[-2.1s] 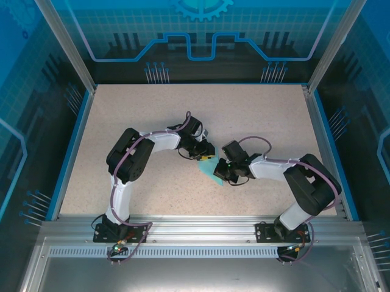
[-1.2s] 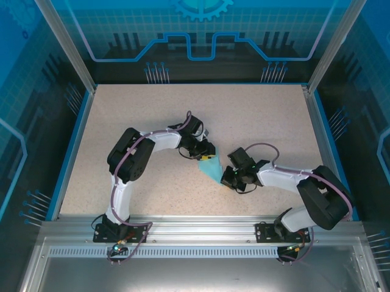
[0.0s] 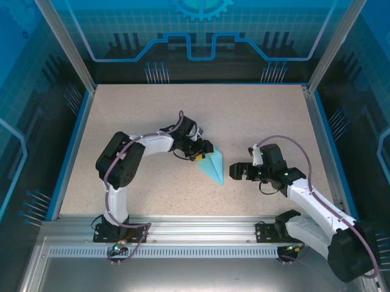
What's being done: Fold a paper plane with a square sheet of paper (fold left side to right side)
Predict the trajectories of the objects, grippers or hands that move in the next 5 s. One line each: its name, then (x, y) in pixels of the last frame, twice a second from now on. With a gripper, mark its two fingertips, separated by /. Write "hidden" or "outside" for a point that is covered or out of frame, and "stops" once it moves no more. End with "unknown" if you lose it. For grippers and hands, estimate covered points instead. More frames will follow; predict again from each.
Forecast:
light blue folded paper: (210, 162) (210, 162) (213, 154) (212, 141) (212, 132) (214, 128) (213, 125) (211, 126) (216, 129) (225, 141) (219, 152)
robot's left gripper: (204, 157)/(213, 153) (213, 155)/(214, 154) (215, 150)/(215, 149) (211, 133)/(212, 133) (213, 118)/(213, 118) (213, 118)/(214, 118) (214, 120)/(214, 120) (213, 121)/(214, 121) (184, 121)/(198, 123) (144, 138)/(166, 133) (132, 145)/(153, 136)
robot's right gripper: (231, 170)/(248, 170) (233, 168)/(249, 169) (243, 156)/(256, 160) (244, 145)/(255, 148) (236, 142)/(242, 140) (219, 142)/(223, 139) (218, 140)/(219, 139) (220, 141)/(220, 141) (225, 144)/(226, 143) (235, 152)/(236, 152) (224, 164)/(224, 162)

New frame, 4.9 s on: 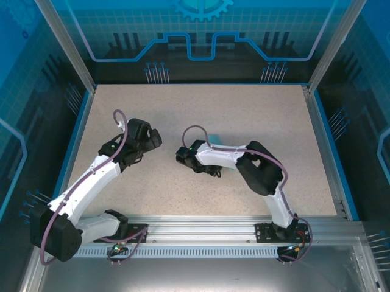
light blue folded paper: (219, 151) (218, 155) (218, 155) (218, 155) (218, 155) (218, 156) (214, 159) (214, 161) stops
robot's left gripper: (133, 145)/(154, 137) (135, 146)/(156, 137) (166, 149)/(183, 141) (191, 156)/(206, 150) (204, 153)/(215, 148) (214, 150)/(215, 150) (209, 152)/(209, 152) (211, 155)/(211, 155) (208, 155)/(211, 155) (191, 144)/(202, 146) (207, 171)/(220, 179)
robot's right gripper: (225, 161)/(225, 160) (213, 175)/(222, 164) (217, 168)/(236, 159) (238, 162)/(254, 166) (237, 161)/(252, 166) (236, 159)/(250, 164) (233, 151)/(241, 154) (220, 151)/(224, 153) (219, 153)/(220, 154) (222, 155)/(222, 155) (223, 156)/(224, 156)

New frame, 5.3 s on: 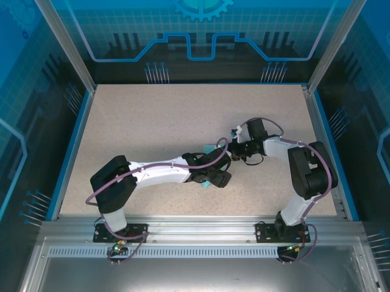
light blue folded paper: (213, 163) (210, 163) (207, 163) (204, 162) (204, 162) (204, 162) (203, 162) (203, 162) (204, 163) (206, 164) (210, 164)
robot's left gripper: (211, 169)/(225, 178) (205, 172)/(217, 179) (203, 172)/(214, 180) (190, 160)/(209, 166) (189, 169)/(205, 172) (188, 168)/(205, 170) (189, 169)/(205, 171) (188, 165)/(203, 167) (193, 159)/(206, 160) (202, 164)/(209, 164) (211, 163)/(213, 163)

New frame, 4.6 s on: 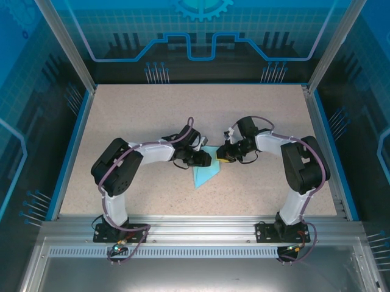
light blue folded paper: (206, 164) (211, 164) (215, 163) (219, 162) (220, 161) (220, 161) (220, 161) (216, 163) stops
robot's left gripper: (204, 164)/(209, 164) (211, 163)/(214, 163) (216, 163)/(218, 163) (218, 162)/(219, 162) (220, 160)/(222, 160) (201, 154)/(212, 153) (203, 162)/(217, 170) (211, 171)/(225, 181) (206, 172)/(219, 181) stops
robot's right gripper: (216, 159)/(217, 159) (221, 157)/(225, 159) (223, 159)/(228, 163) (228, 155)/(233, 158) (228, 154)/(229, 156) (229, 157)/(229, 157) (224, 155)/(224, 155) (223, 156)/(223, 156) (222, 157)/(222, 157) stops

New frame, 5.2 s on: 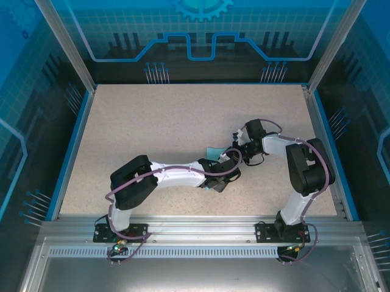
light blue folded paper: (216, 165) (216, 165) (215, 165) (215, 165) (215, 166) (215, 167) (212, 166) (209, 165) (205, 164) (207, 161) (208, 157)
robot's left gripper: (208, 172)/(220, 181) (207, 170)/(220, 180) (208, 167)/(225, 179) (213, 169)/(228, 182) (211, 171)/(222, 182) (211, 173)/(219, 180) (212, 175)/(215, 178) (210, 172)/(213, 174) (205, 172)/(207, 173) (204, 168)/(206, 168) (213, 162)/(214, 162)
robot's right gripper: (223, 159)/(224, 159) (223, 160)/(223, 160) (223, 160)/(223, 160) (223, 160)/(223, 160) (222, 159)/(223, 160) (222, 160)/(223, 161) (222, 160)/(224, 161) (228, 149)/(235, 153) (227, 154)/(234, 159) (220, 157)/(227, 160) (221, 156)/(228, 159)

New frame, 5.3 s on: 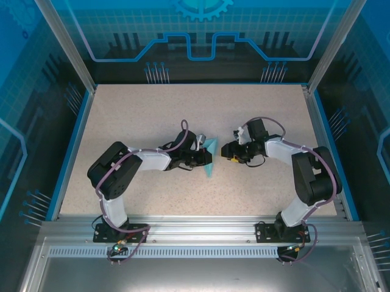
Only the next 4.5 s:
light blue folded paper: (208, 155) (208, 155) (208, 155) (208, 155) (206, 155) (201, 155) (198, 154) (197, 153) (200, 154) (206, 153)
robot's left gripper: (212, 160)/(212, 160) (211, 161)/(211, 161) (211, 161)/(211, 161) (210, 162)/(212, 162) (208, 162)/(213, 160) (199, 157)/(206, 153) (191, 154)/(201, 149) (184, 162)/(194, 156) (196, 159)/(201, 156) (204, 154)/(205, 154)
robot's right gripper: (220, 155)/(227, 158) (215, 156)/(221, 159) (212, 155)/(218, 157) (211, 153)/(216, 156) (211, 154)/(216, 156) (211, 154)/(216, 156) (211, 154)/(216, 156) (211, 155)/(217, 157) (213, 155)/(218, 157) (221, 154)/(227, 156)

